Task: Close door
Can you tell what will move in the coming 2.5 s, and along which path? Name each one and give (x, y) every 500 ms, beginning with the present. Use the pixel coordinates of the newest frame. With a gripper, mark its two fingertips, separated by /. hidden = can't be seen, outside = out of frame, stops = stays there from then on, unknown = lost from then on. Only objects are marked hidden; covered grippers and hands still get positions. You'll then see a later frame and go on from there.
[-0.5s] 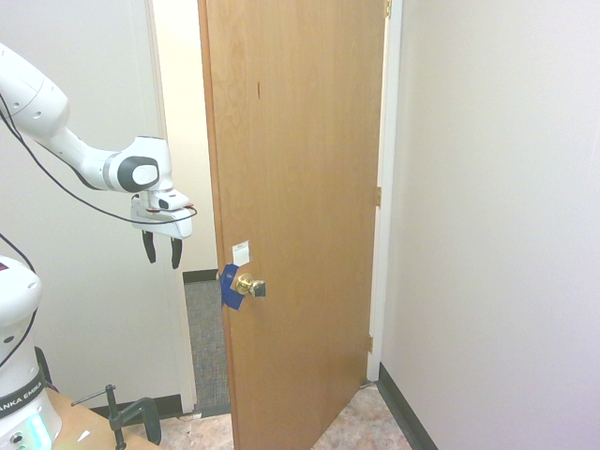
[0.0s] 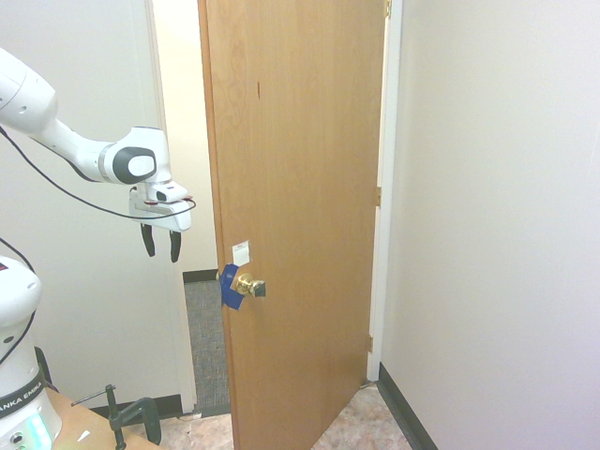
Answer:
wooden door: (295, 212) (295, 212) (295, 212) (295, 212) (293, 211) (272, 194)
robot gripper: (152, 255)/(174, 262) (161, 246)/(183, 254) (206, 257)/(223, 271) (245, 260)/(259, 278) (248, 254)/(262, 271) (146, 227)/(162, 235)

